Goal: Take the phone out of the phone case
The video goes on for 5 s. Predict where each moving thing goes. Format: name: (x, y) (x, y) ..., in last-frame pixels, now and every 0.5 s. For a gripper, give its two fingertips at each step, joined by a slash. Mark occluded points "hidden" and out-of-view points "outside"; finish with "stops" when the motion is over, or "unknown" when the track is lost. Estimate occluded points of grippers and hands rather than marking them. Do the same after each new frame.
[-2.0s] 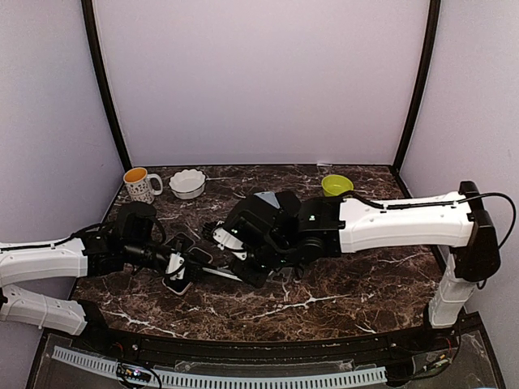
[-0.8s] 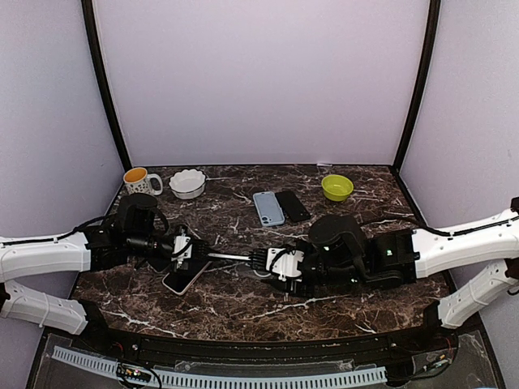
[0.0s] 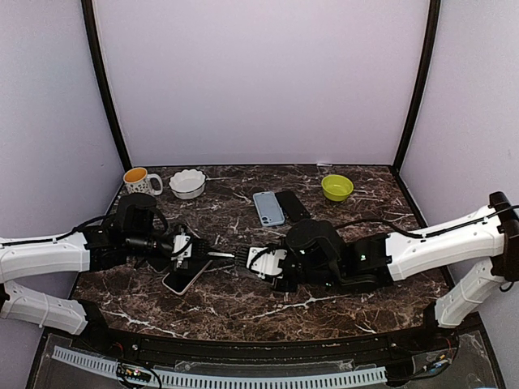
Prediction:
black phone with silver edge: (230, 255) (259, 247) (288, 238) (317, 229) (317, 231) stops
robot's left gripper: (218, 252)/(218, 256) (219, 249)/(218, 259) (215, 215)/(218, 260) (200, 194)/(215, 234) (183, 164)/(210, 192) (184, 170)/(210, 197) (184, 170)/(210, 197) (185, 170)/(211, 198) (188, 171)/(212, 201) (198, 181)/(217, 215) (200, 185)/(218, 220)
robot's right gripper: (253, 266)/(255, 255) (253, 261)/(254, 258) (284, 233)/(285, 231) (330, 235)/(331, 235) (329, 246)/(330, 247) (321, 237)/(322, 238) (322, 230)/(323, 232) (323, 236)/(328, 243) (330, 227)/(345, 235) (291, 240)/(305, 232) (271, 268)/(281, 253)

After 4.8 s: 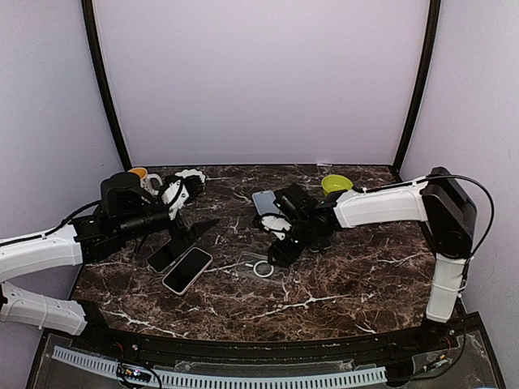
clear phone case with white ring: (264, 268) (264, 267) (277, 253) (286, 250) stops
phone in pink case: (187, 270) (187, 270) (187, 270) (187, 270) (187, 270) (187, 270) (188, 270) (197, 267) (219, 257) (226, 261) (227, 263)
robot's left gripper: (200, 185)/(218, 220) (200, 186)/(217, 220) (207, 199)/(221, 230) (183, 240)/(205, 254) (164, 271)/(194, 281) (162, 278)/(191, 287) (166, 279)/(191, 289) (168, 277)/(191, 288) (195, 252)/(214, 267) (202, 261)/(218, 278) (212, 256)/(228, 278)
robot's right gripper: (271, 262)/(281, 249) (278, 258)/(279, 257) (295, 249)/(295, 249) (295, 246)/(311, 236) (294, 224)/(312, 214) (298, 230)/(321, 217) (298, 229)/(322, 217) (297, 231)/(321, 219) (293, 237)/(315, 230) (294, 241)/(316, 234) (298, 246)/(321, 238)

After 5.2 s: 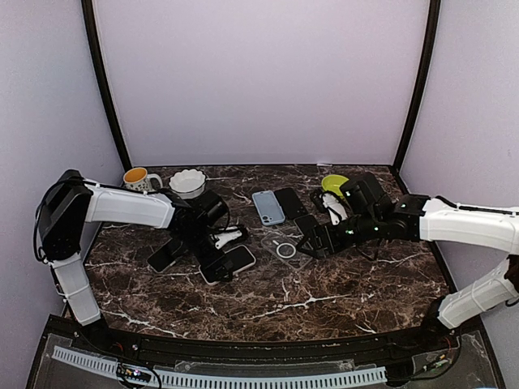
phone in pink case: (228, 264) (228, 264) (228, 263) (237, 217) (239, 218) (239, 220) (238, 222) (250, 214) (270, 208) (276, 212) (273, 226)
robot's left gripper: (216, 258)/(230, 279) (220, 254)/(234, 277) (222, 251)/(233, 272) (227, 207)/(239, 231) (228, 209)/(240, 236) (227, 207)/(239, 234) (227, 211)/(238, 238) (224, 204)/(237, 240) (221, 211)/(231, 247) (212, 203)/(222, 234) (213, 226)/(213, 263)
robot's right gripper: (299, 247)/(322, 239) (299, 249)/(322, 240) (300, 244)/(323, 237) (289, 236)/(308, 234) (257, 219)/(273, 223) (248, 216)/(255, 219) (250, 221)/(252, 222) (267, 219)/(269, 219) (289, 210)/(291, 209) (297, 207)/(299, 205) (295, 234)/(295, 231)

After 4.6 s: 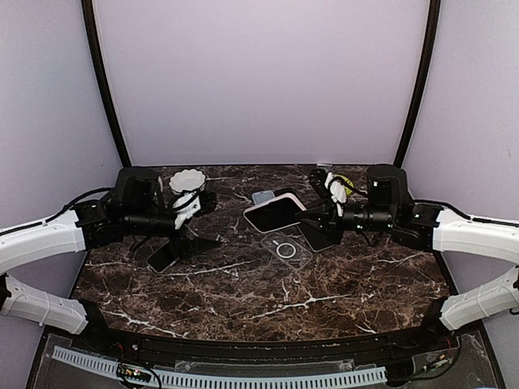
phone in pink case: (276, 213) (272, 230) (266, 250) (257, 262) (253, 266) (252, 268) (252, 275) stops
robot's left gripper: (213, 210)/(219, 243) (214, 232)/(212, 268) (217, 249)/(211, 276) (221, 261)/(215, 281) (223, 271)/(218, 285) (222, 275)/(219, 283) (222, 284)/(218, 292) (225, 282)/(213, 306) (228, 275)/(222, 291) stops
robot's right gripper: (296, 216)/(297, 213) (295, 234)/(295, 231) (290, 251)/(290, 247) (283, 258)/(282, 254) (280, 263)/(279, 259) (279, 264)/(277, 260) (277, 269)/(276, 265) (274, 269)/(273, 265) (271, 267)/(270, 263) (271, 271)/(270, 267) (271, 272)/(269, 268)

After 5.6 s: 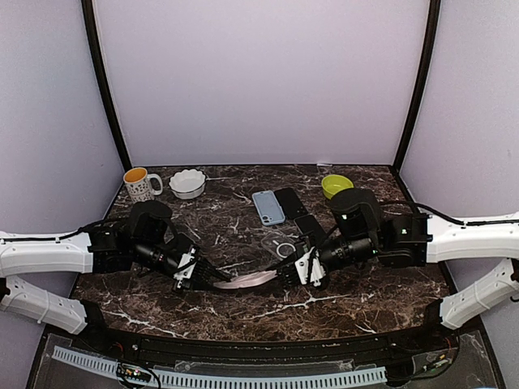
phone in pink case: (247, 280) (241, 295) (244, 286) (256, 232) (250, 161) (254, 129) (230, 145) (219, 163) (218, 169) (214, 172) (213, 173)
robot's left gripper: (229, 283)/(225, 292) (223, 298)/(218, 307) (226, 288)/(212, 315) (201, 212)/(206, 256) (171, 154)/(193, 188) (185, 161)/(197, 186) (198, 178)/(192, 200) (195, 188)/(188, 204) (193, 192)/(189, 203) (189, 204)/(187, 214) (188, 205)/(185, 220)
robot's right gripper: (270, 276)/(268, 272) (261, 290)/(258, 286) (263, 284)/(261, 281) (281, 240)/(282, 236) (268, 163)/(271, 161) (272, 138)/(274, 137) (265, 153)/(265, 152) (255, 167)/(255, 165) (253, 171)/(252, 169) (250, 171)/(249, 170) (249, 173)/(249, 172)

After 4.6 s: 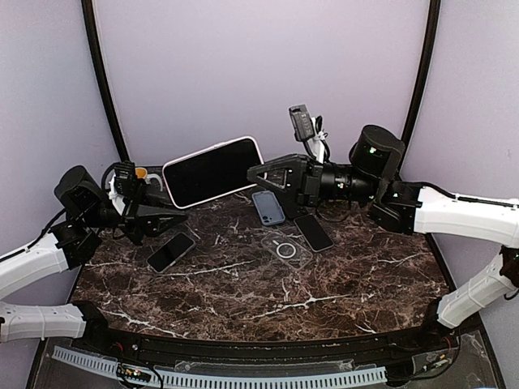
phone in pink case: (213, 173) (213, 173) (215, 177) (215, 181) (213, 188) (211, 196) (212, 200) (214, 207) (239, 240) (246, 256) (244, 263)
robot's left gripper: (188, 206)/(186, 215) (188, 205)/(185, 220) (189, 205)/(187, 215) (189, 208)/(187, 216) (187, 216)/(186, 223) (189, 216)/(186, 234) (191, 219)/(188, 236) (193, 225)/(190, 242) (198, 223)/(193, 252) (207, 252)/(200, 277) (213, 271)/(207, 289)
robot's right gripper: (249, 173)/(249, 172) (249, 173)/(249, 172) (250, 180)/(249, 178) (251, 181)/(250, 180) (248, 187)/(248, 187) (247, 197)/(247, 196) (249, 201)/(248, 200) (251, 209)/(250, 207) (273, 236)/(272, 232) (282, 256)/(280, 252) (270, 256)/(269, 252)

